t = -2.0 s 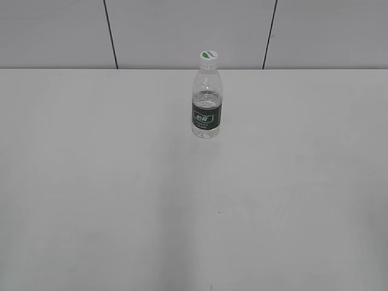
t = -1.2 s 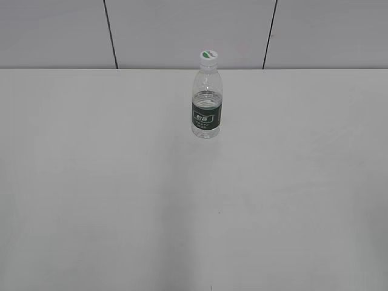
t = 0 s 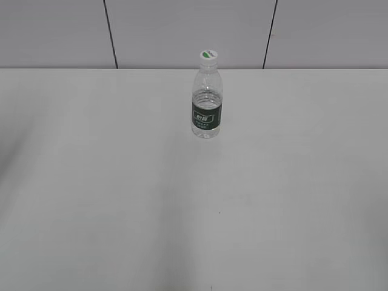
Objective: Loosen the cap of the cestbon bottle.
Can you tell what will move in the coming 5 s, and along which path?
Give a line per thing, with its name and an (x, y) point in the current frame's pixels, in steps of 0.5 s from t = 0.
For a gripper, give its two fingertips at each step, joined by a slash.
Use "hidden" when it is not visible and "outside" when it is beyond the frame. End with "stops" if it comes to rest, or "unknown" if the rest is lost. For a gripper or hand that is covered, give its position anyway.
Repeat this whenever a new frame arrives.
clear water bottle with green label: (207, 100) (207, 100) (207, 100) (207, 100) (207, 100) (207, 100) (208, 100) (210, 101) (212, 102) (214, 104) (216, 106)
white bottle cap with green logo: (209, 58) (209, 58) (209, 58) (209, 58) (209, 58) (209, 58) (209, 58) (212, 58) (214, 59) (217, 60) (222, 61)
robot's left gripper: outside (52, 58)/(77, 63) (121, 98)/(137, 107) (130, 97)/(147, 107) (168, 104)/(186, 118) (196, 100)/(210, 115) (209, 97)/(221, 111) (224, 103)/(237, 117) (224, 103)/(236, 117) (226, 105)/(234, 115) (232, 107)/(236, 119)

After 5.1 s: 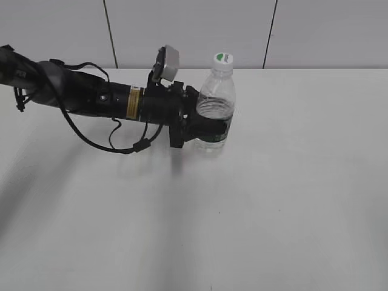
clear water bottle with green label: (216, 107) (200, 125) (190, 133) (190, 135) (190, 135) (192, 136) (195, 139) (198, 141) stops
white bottle cap with green logo: (223, 61) (209, 80) (192, 86) (193, 88) (193, 89) (194, 91) (198, 95) (202, 97) stops
robot's left gripper: (232, 111)/(234, 124) (214, 127)/(215, 140) (203, 137)/(208, 149) (204, 136)/(209, 149) (204, 136)/(209, 149) (205, 138)/(209, 152) (209, 141)/(213, 155) (212, 143)/(216, 158) stops
robot's right gripper: outside outside outside outside outside (327, 49)/(362, 61) (213, 54)/(246, 63) (191, 82)/(224, 86) (185, 99)/(216, 102) (188, 99)/(213, 101) (186, 103)/(210, 103)

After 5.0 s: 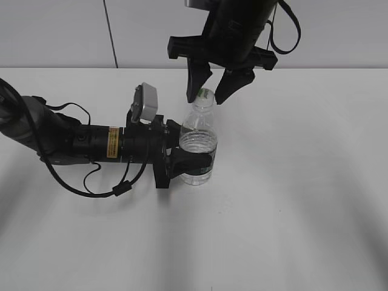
clear water bottle with green label: (199, 141) (199, 141) (199, 141) (198, 142) (198, 142) (197, 143) (197, 144) (198, 147) (199, 149) stops
white bottle cap with green logo: (204, 97) (204, 97) (204, 97) (203, 98) (202, 97) (202, 94) (214, 85) (247, 70) (281, 55) (317, 118) (334, 157)
robot's left gripper: (213, 143)/(216, 158) (213, 143)/(216, 158) (213, 143)/(216, 158) (213, 144)/(216, 159) (213, 146)/(216, 162) (213, 148)/(216, 163) (213, 149)/(215, 165) (214, 153)/(215, 169) stops
robot's right gripper: (186, 103)/(210, 103) (188, 102)/(207, 102) (191, 106)/(204, 98) (196, 109)/(199, 96) (200, 110)/(194, 95) (202, 109)/(192, 94) (202, 98)/(193, 83) (217, 70)/(216, 54) (259, 55)/(271, 45) (310, 138)/(325, 136) (315, 161)/(330, 159)

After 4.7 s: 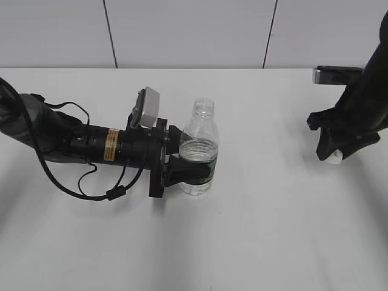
white bottle cap with green logo: (333, 156) (335, 159) (333, 160) (332, 163) (331, 165) (329, 169) stops
robot's left gripper: (214, 154)/(215, 170) (214, 154)/(215, 170) (214, 154)/(215, 170) (214, 154)/(215, 170) (214, 154)/(215, 171) (214, 157)/(215, 174) (214, 158)/(215, 175) (214, 152)/(216, 171) (217, 129)/(219, 149) (220, 70)/(223, 92) (167, 3)/(183, 20)
robot's right gripper: (318, 161)/(333, 160) (321, 163)/(335, 161) (320, 165)/(335, 163) (319, 167)/(334, 165) (318, 171)/(333, 168) (311, 172)/(337, 169) (312, 147)/(340, 145) (311, 140)/(339, 138) (311, 140)/(339, 138) (314, 126)/(343, 124) (315, 89)/(346, 88)

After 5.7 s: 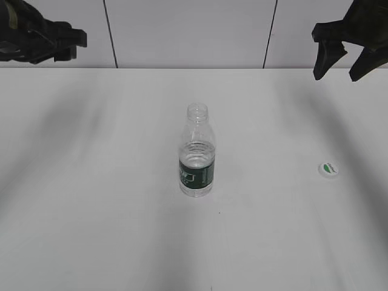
robot's left gripper: (48, 48)/(78, 47) (31, 96)/(62, 98) outside/(26, 113) outside outside outside stops
robot's right gripper: (316, 81)/(347, 80) (331, 62)/(363, 60) (377, 53)/outside outside outside stops

